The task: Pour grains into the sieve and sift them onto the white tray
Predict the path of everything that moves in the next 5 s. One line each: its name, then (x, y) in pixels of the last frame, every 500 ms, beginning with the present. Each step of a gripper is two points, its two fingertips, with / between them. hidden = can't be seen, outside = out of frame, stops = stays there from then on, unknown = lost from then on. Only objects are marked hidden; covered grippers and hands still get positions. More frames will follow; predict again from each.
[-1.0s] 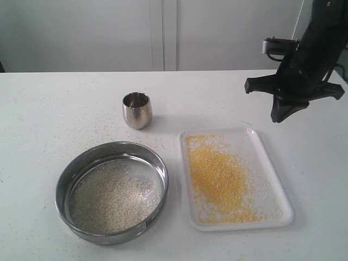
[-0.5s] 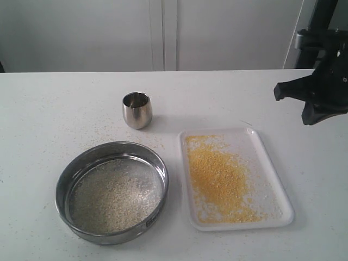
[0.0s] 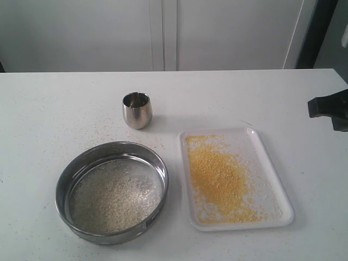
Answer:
robot's right gripper: (335, 126)/(335, 126) outside outside outside outside outside outside outside outside outside outside

